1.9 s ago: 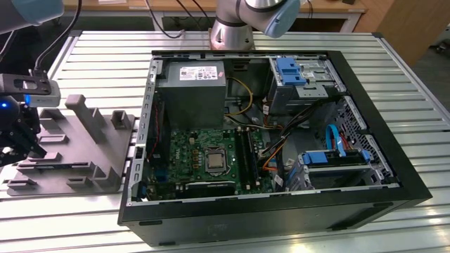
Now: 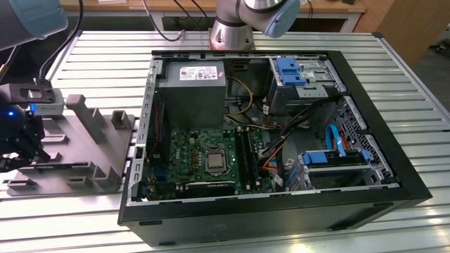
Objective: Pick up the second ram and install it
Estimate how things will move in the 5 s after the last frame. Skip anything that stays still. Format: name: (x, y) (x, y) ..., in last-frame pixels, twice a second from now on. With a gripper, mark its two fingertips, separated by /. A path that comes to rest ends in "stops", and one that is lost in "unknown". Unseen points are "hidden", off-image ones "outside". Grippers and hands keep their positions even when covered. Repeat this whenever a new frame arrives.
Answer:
gripper: (46, 161)/(46, 161) (47, 162)/(47, 162) (47, 163)/(47, 163) (47, 163)/(47, 163) (48, 160)/(46, 166) (50, 155)/(44, 170) (50, 156)/(44, 171) (49, 157)/(44, 172) (50, 159)/(46, 173) stops

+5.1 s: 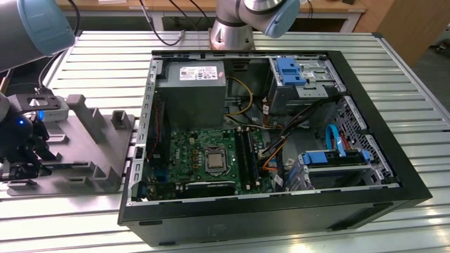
gripper: (52, 161)/(48, 175) (52, 161)/(49, 175) (51, 166)/(50, 171) (51, 165)/(50, 170) (51, 165)/(50, 170) (54, 165)/(52, 170) stops

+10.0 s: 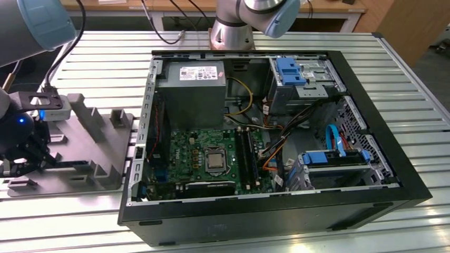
RAM stick: (53, 165) (51, 163) (48, 160) (46, 158) (44, 155) (40, 152) (35, 147) (30, 142) (24, 137) (19, 132) (14, 126)
gripper: (53, 165)/(52, 165) (52, 164)/(51, 165) (48, 160)/(47, 161) (44, 157)/(44, 158) (40, 154)/(40, 155) (36, 150)/(35, 151) (31, 146)/(30, 147) (25, 141)/(25, 142) (19, 136)/(18, 137) (13, 130)/(12, 131) (5, 124)/(5, 125)

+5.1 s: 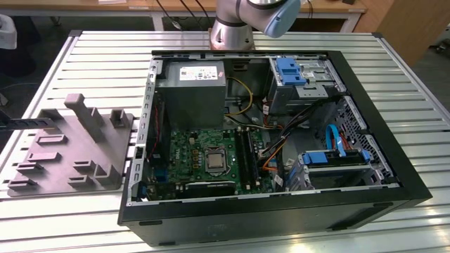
RAM stick: (13, 124) (7, 119) (5, 117) (3, 115) (1, 113) (0, 108) (0, 103) (0, 98) stops
gripper: (4, 123)/(3, 124) outside outside outside outside outside outside outside outside outside outside

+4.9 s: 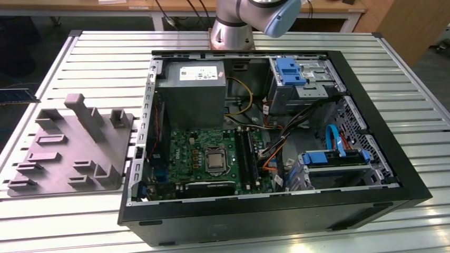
RAM stick: (0, 96) (7, 96) (14, 96) (21, 96) (27, 96) (35, 96) (43, 95) (51, 95) (58, 95) (68, 95) (77, 94)
gripper: outside outside outside (9, 95)/(9, 96) (20, 94)/(20, 95) (32, 94)/(32, 95) (41, 94)/(40, 95) (48, 94)/(48, 95) (55, 94)/(55, 94) (65, 93)/(64, 94) (77, 93)/(76, 94)

